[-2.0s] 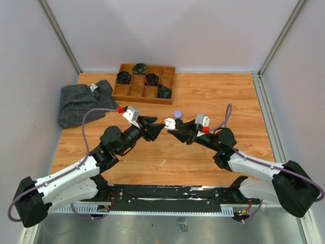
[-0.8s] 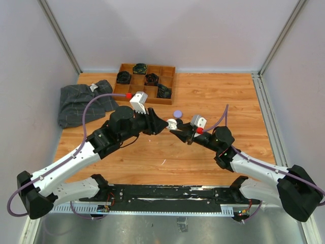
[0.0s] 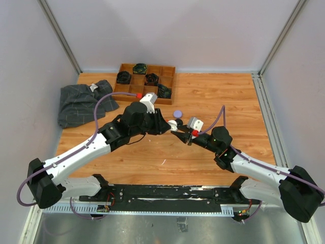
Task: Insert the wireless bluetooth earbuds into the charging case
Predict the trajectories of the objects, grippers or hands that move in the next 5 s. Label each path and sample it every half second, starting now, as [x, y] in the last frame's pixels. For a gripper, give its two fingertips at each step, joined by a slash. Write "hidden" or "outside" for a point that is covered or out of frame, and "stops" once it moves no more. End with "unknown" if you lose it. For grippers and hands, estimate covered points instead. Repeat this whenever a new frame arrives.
robot's left gripper: [167, 126]/[171, 126] [167, 126]/[170, 126] [169, 126]/[171, 127] [165, 124]/[167, 124] [167, 124]/[168, 125] [168, 125]/[170, 126] [169, 127]/[170, 128] [170, 129]/[171, 131] [166, 126]/[172, 136] [147, 116]/[160, 122] [123, 124]/[136, 121]

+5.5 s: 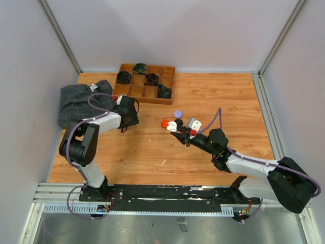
white earbud: hidden hidden [129, 126] [129, 125] [129, 128] hidden [154, 122] [157, 122] [161, 121] [165, 121] [166, 121]
robot's left gripper: [123, 125]/[134, 122] [124, 126]/[130, 124] [125, 122]/[131, 121] [128, 122]/[131, 122] [129, 126]/[132, 126] [139, 122]/[142, 122] [150, 117]/[152, 117] [160, 117]/[161, 118] [164, 119]/[165, 121] stops
robot's right gripper: [171, 131]/[173, 128] [171, 131]/[173, 128] [171, 132]/[173, 129] [171, 132]/[172, 129] [170, 132]/[172, 129] [171, 131]/[173, 128] [168, 129]/[170, 126] [166, 128]/[168, 125] stops

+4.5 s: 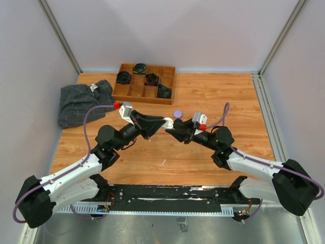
white charging case: [168, 123] [169, 123] [169, 123] [170, 123] [170, 123] [171, 123] [171, 121] [169, 125] [167, 129] [168, 129] [178, 125]
robot's left gripper: [164, 118]/[165, 119] [165, 120]/[166, 121] [166, 120]/[167, 122] [167, 122]/[169, 125] [165, 122]/[170, 127] [161, 120]/[169, 127] [155, 117]/[165, 121] [156, 119]/[163, 124] [164, 123]/[168, 128] [164, 125]/[166, 132] [130, 111]/[147, 113]
robot's right gripper: [166, 128]/[167, 125] [166, 128]/[167, 125] [167, 128]/[168, 124] [168, 128]/[169, 124] [168, 129]/[170, 125] [169, 128]/[171, 124] [170, 126]/[171, 123] [167, 131]/[168, 127] [164, 133]/[164, 130] [166, 134]/[166, 130] [178, 127]/[180, 125]

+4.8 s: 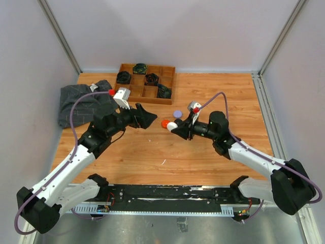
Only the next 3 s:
white charging case: [172, 127] [186, 122] stops
robot's left gripper: [143, 112]/[156, 115] [110, 115]/[129, 114] [96, 115]/[115, 111] [94, 114]/[114, 110] [86, 122]/[104, 119] [89, 129]/[105, 126] [92, 132]/[108, 127]
robot's right gripper: [172, 130]/[174, 127] [188, 124]/[190, 124] [186, 122]/[188, 122] [186, 123]/[193, 124] [195, 125]/[209, 126] [212, 129]/[229, 125] [215, 133]/[233, 130]

